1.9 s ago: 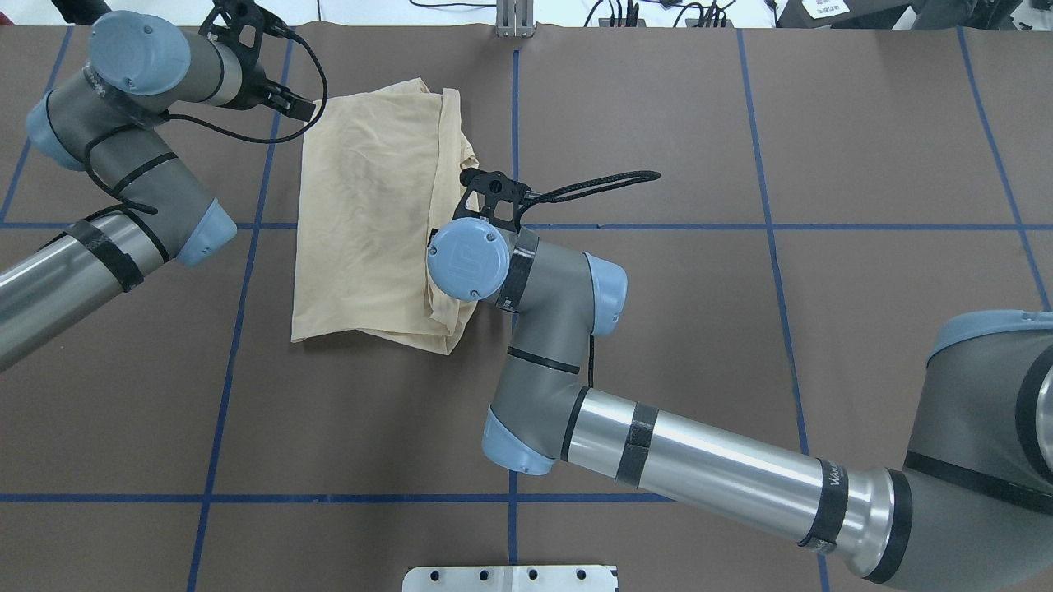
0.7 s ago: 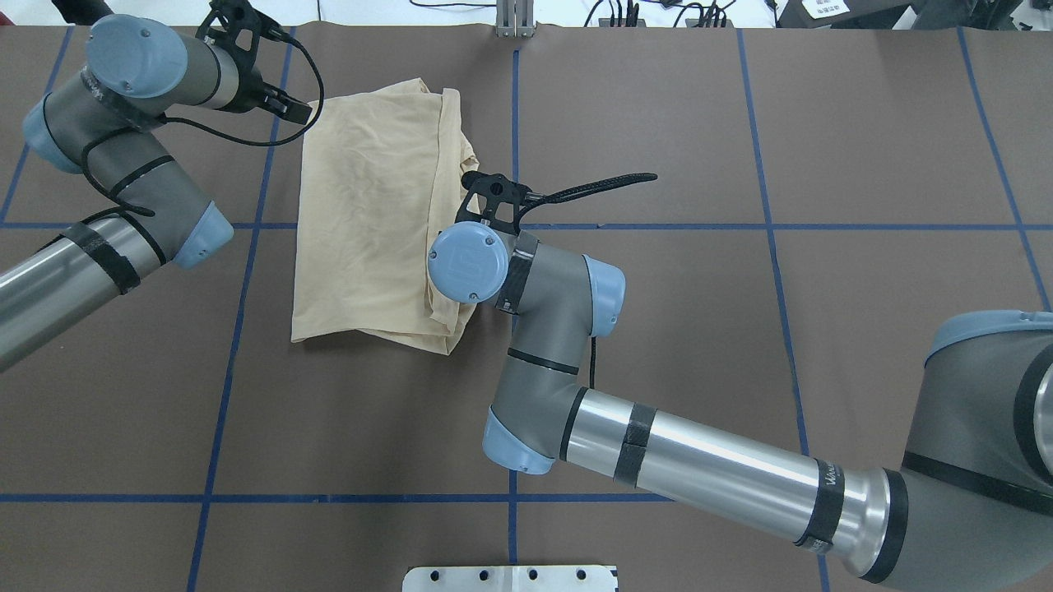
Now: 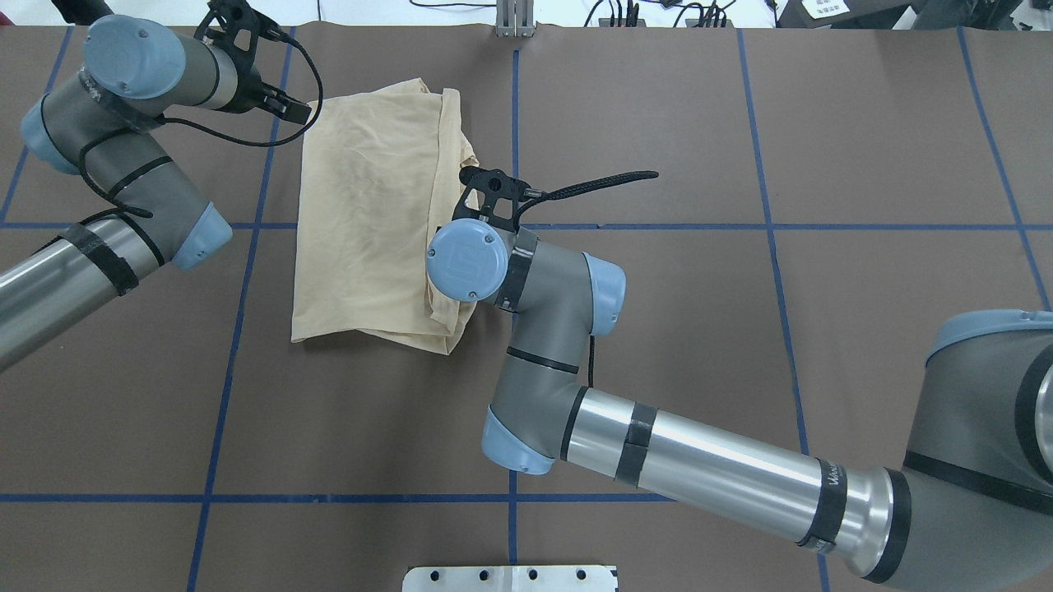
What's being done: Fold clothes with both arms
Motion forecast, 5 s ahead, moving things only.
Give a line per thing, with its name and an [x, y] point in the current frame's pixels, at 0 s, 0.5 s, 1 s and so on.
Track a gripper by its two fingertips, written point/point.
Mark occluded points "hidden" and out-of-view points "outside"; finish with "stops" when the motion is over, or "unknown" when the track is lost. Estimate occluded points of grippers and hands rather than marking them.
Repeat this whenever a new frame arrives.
cream garment: [383, 219] [447, 250] [481, 269] [494, 278] [494, 278] [494, 278] [494, 278] [495, 278] [502, 277] stops
robot's left gripper: [253, 83]/[304, 111] [254, 82]/[305, 110] [255, 83]/[305, 111] [256, 83]/[306, 111] [255, 83]/[306, 111] [254, 84]/[305, 112] [252, 86]/[303, 114] [253, 87]/[303, 115] [252, 90]/[302, 118] [254, 89]/[305, 117] [262, 111]/[314, 130]
robot's right gripper: [483, 248]/[484, 248] [549, 272]/[549, 272] [602, 315]/[602, 315] [576, 307]/[613, 315] [524, 300]/[584, 311] [528, 311]/[586, 317] [537, 316]/[595, 317] [564, 315]/[623, 311] [640, 320]/[701, 310] [631, 306]/[694, 300] [588, 265]/[650, 267]

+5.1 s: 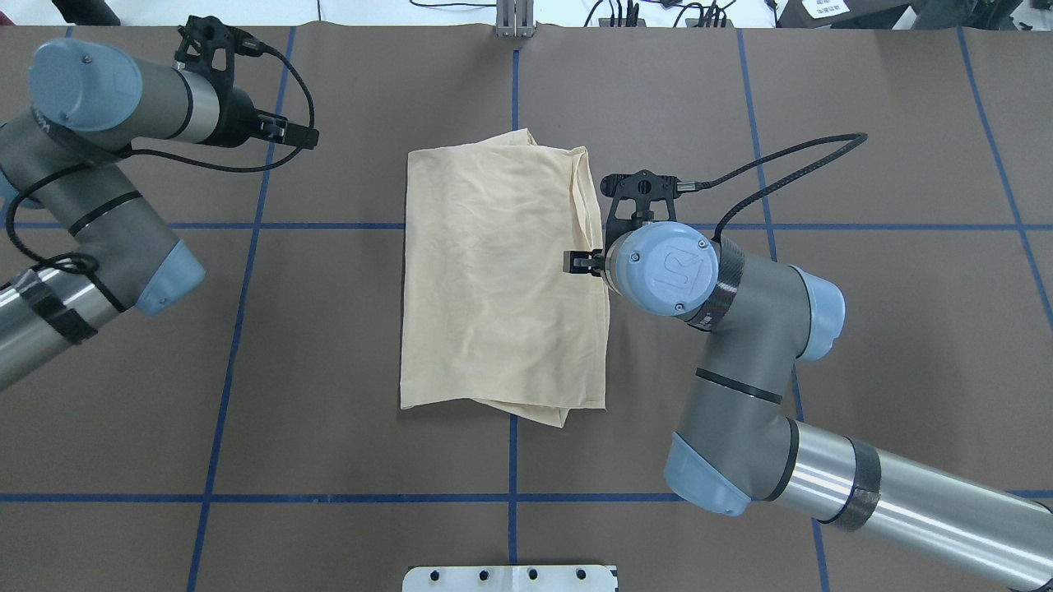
robot's left gripper: [263, 121]/[316, 138] [313, 240]/[373, 243] [373, 363]/[432, 359] [395, 385]/[431, 380] [397, 387]/[433, 382] [399, 396]/[435, 392] [411, 404]/[436, 400] [426, 405]/[428, 405] stops
robot's right gripper: [586, 264]/[648, 266] [593, 261]/[657, 265] [597, 262]/[660, 265] [597, 263]/[660, 266] [597, 263]/[660, 266] [597, 264]/[660, 267] [597, 264]/[660, 267] [592, 270]/[655, 276] [560, 320]/[618, 341] [547, 361]/[599, 385] [535, 359]/[578, 381]

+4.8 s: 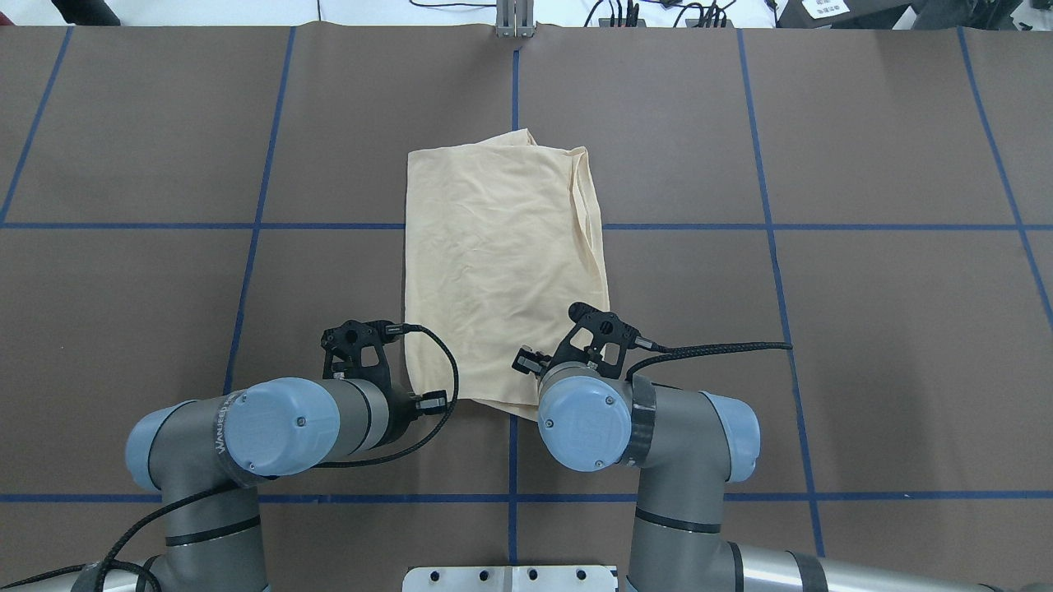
cream garment: [503, 276] [503, 276] [503, 276] [503, 276] [504, 278] [510, 290] [522, 346] [518, 322] [515, 309] [517, 296] [520, 289]
robot's left gripper: [426, 404]/[427, 404] [425, 404]/[426, 404] [425, 405]/[427, 405] [425, 405]/[427, 405] [427, 404]/[429, 404] [442, 401]/[444, 401] [431, 425]/[432, 425] [426, 337]/[428, 337] [419, 262]/[421, 262] [410, 243]/[425, 244] [377, 219]/[435, 229]
robot's right gripper: [538, 361]/[585, 384] [533, 358]/[576, 381] [532, 359]/[575, 381] [547, 364]/[566, 373] [557, 364]/[559, 365] [569, 369]/[571, 370] [585, 421]/[588, 422] [579, 333]/[582, 334] [563, 251]/[566, 252] [561, 218]/[575, 222] [523, 199]/[580, 215]

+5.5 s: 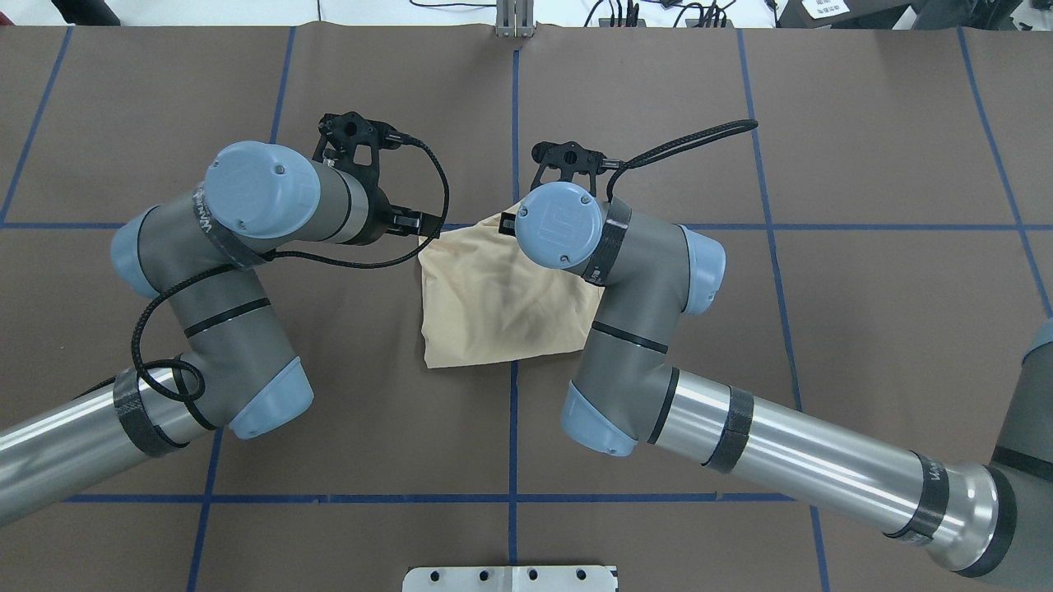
robot's left gripper: [370, 216]/[429, 227] [370, 216]/[429, 227] [370, 215]/[429, 226] [291, 220]/[354, 237] [97, 176]/[167, 210] outside outside outside outside outside outside
robot's right gripper: [525, 230]/[584, 241] [572, 207]/[628, 209] [586, 181]/[643, 179] [654, 159]/[716, 157] [859, 166]/[929, 155] outside outside outside outside stops

